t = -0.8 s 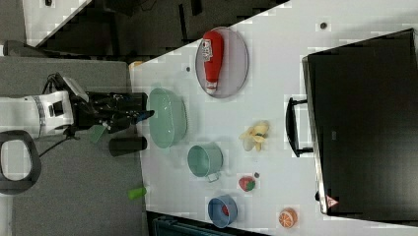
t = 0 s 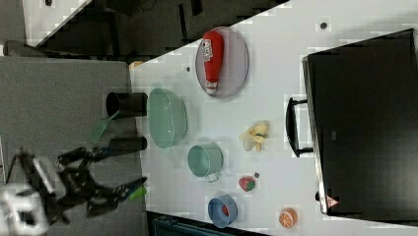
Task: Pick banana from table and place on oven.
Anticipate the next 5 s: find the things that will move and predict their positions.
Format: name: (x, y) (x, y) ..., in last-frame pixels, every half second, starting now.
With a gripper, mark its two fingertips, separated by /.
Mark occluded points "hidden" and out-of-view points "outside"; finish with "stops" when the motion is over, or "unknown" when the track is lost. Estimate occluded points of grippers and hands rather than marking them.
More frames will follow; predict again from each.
plush peeled banana: (255, 135) (255, 135) (256, 134) (257, 132) (258, 130) (242, 131) (195, 137) (185, 138) (225, 132) (274, 136) (332, 152)
black robot gripper: (127, 149)/(146, 179) (190, 138)/(207, 162) (231, 131)/(246, 150) (239, 130)/(253, 144) (248, 128)/(260, 137) (236, 130)/(248, 136) (189, 137)/(202, 145) (179, 137)/(192, 149) (217, 131)/(229, 144) (259, 132)/(274, 148) (305, 140)/(325, 160)

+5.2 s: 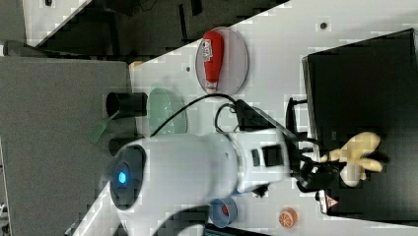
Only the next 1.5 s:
black robot gripper: (324, 143)/(346, 164) (255, 122)/(282, 149) (159, 136)/(181, 164) (113, 145)/(129, 173)

